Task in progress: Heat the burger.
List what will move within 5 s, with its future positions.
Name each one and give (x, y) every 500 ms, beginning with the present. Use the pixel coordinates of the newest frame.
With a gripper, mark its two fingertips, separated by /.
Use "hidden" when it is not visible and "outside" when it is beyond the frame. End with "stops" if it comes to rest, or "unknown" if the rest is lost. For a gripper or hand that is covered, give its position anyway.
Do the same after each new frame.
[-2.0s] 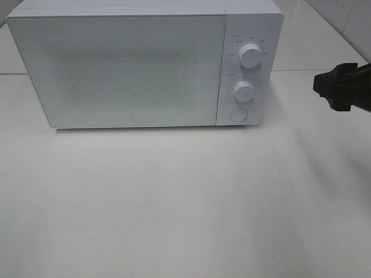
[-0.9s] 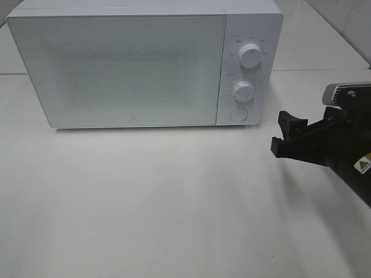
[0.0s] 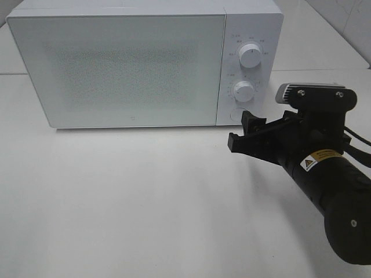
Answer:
white microwave door: (124, 71) (124, 71) (124, 71) (124, 71) (124, 71) (124, 71) (124, 71) (124, 71) (124, 71) (122, 77) (104, 100)
right gripper: (243, 113)/(248, 112) (252, 111)/(254, 114) (258, 115)/(259, 119) (247, 121)/(248, 125) (240, 121)/(241, 125) (240, 113)/(240, 117) (238, 109)/(238, 114) stops

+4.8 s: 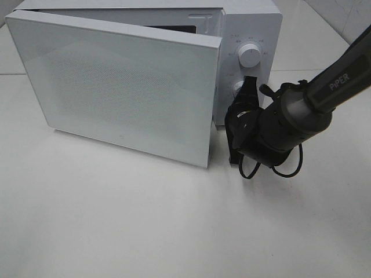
white microwave door: (119, 86) (82, 120) (59, 132) (42, 140) stops
right gripper: (235, 110)/(236, 114) (235, 111)/(236, 115) (236, 107)/(236, 111) (238, 110)/(239, 114) (236, 129)/(238, 132) (233, 144)/(237, 146) (247, 154)/(251, 153) (253, 144)/(257, 142) (274, 132)/(267, 124) (273, 128)/(254, 109) (229, 129)/(215, 101)

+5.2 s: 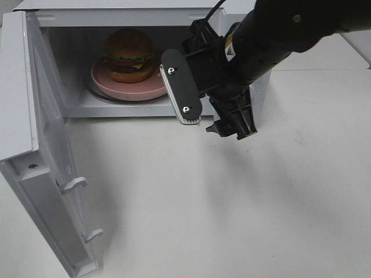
burger: (129, 56) (129, 56) (129, 56) (129, 56) (129, 56) (129, 56) (129, 56) (123, 60) (125, 68) (131, 77) (145, 85)
pink plate: (137, 75) (137, 75) (137, 75) (137, 75) (137, 75) (137, 75) (137, 75) (133, 79) (134, 88) (143, 97) (158, 107)
right gripper: (209, 130)/(197, 98) (185, 116)/(177, 87) (167, 117)/(161, 86) (159, 114)/(155, 85) (151, 110)/(149, 83) (143, 105)/(142, 84) (140, 96)/(140, 89) (139, 101)/(138, 94) (144, 111)/(143, 104) (158, 120)/(157, 114) (184, 130)/(182, 123)

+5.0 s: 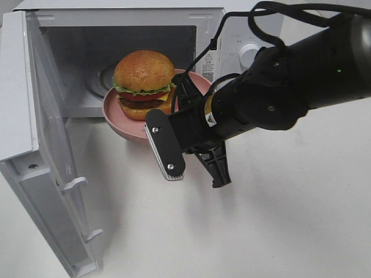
burger: (145, 85) (171, 89) (206, 104) (263, 108) (313, 109) (354, 106) (370, 108) hidden hidden hidden hidden
pink plate: (158, 107) (188, 115) (226, 132) (283, 141) (330, 145) (359, 139) (370, 136) (370, 144) (370, 158) (370, 172) (370, 185)
right gripper: (184, 130)/(182, 123) (223, 138)/(221, 131) (271, 157)/(269, 151) (333, 166)/(333, 159) (370, 171)/(370, 164) outside (370, 171)/(370, 164) (370, 171)/(370, 164) (370, 174)/(370, 168) (370, 179)/(370, 173) (370, 184)/(370, 178)

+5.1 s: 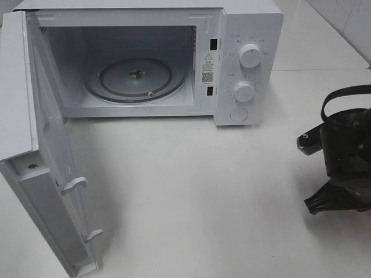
pink plate: (370, 188) (370, 197) stops
right gripper: (370, 185)/(370, 180) (358, 194)/(363, 186) (349, 199)/(369, 184) (351, 214)/(370, 195) (362, 231)/(370, 209) outside outside outside outside outside outside

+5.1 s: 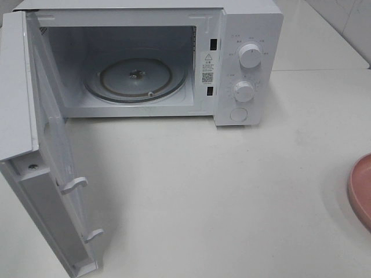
white microwave door: (42, 140) (42, 140) (42, 140) (42, 140) (42, 140) (42, 140) (64, 130) (106, 102) (122, 80) (123, 74) (123, 74)
left gripper: outside outside outside outside outside outside outside (70, 92)/(74, 96) (105, 79)/(109, 81) (142, 61)/(146, 63) (167, 53)/(171, 55)

